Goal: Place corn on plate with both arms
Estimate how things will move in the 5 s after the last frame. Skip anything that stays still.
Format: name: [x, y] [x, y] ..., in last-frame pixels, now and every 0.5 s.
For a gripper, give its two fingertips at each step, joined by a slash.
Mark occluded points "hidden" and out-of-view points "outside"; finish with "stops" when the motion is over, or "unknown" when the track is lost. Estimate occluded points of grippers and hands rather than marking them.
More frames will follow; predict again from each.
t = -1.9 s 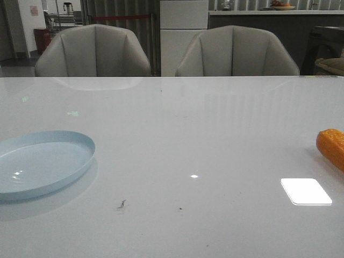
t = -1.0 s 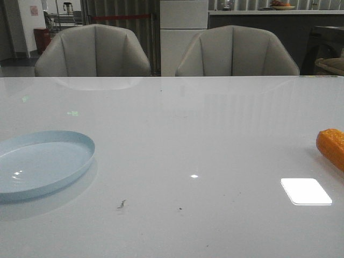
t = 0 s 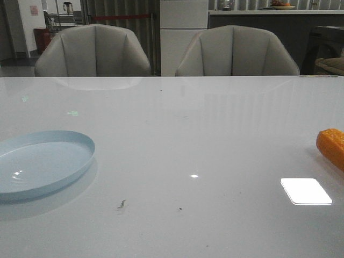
light blue plate: [35, 164] [35, 164] [35, 164] [35, 164] [35, 164] [38, 163] [57, 131] [137, 112] [182, 136] [186, 164] [181, 169]
robot's left gripper: outside outside outside outside outside/[3, 164] outside [4, 128]/[11, 127] [97, 80]/[102, 78] [137, 128]/[143, 127] [129, 157]/[138, 157] [128, 127]/[147, 128]

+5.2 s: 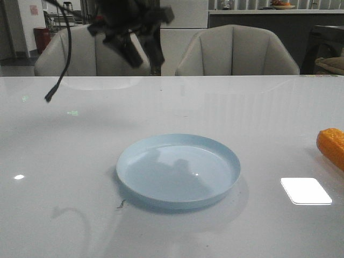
orange corn cob: [335, 149] [335, 149] [335, 149] [335, 149] [336, 149] [336, 140] [331, 113] [251, 97] [216, 119] [199, 150] [191, 161]
robot's left gripper: [141, 67]/[159, 65] outside outside outside outside outside outside outside outside outside outside
robot's right gripper: outside outside outside [341, 118]/outside [335, 148]/outside [330, 165]/outside [338, 138]/outside [227, 93]/[242, 81] [193, 154]/[210, 142] [179, 169]/[197, 156] [175, 163]/[195, 150]

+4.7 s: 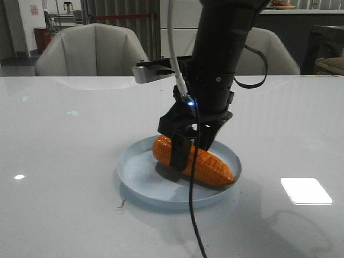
robot's right gripper: [178, 168]/[197, 155] [165, 132]/[185, 121] outside outside outside outside outside outside outside outside outside

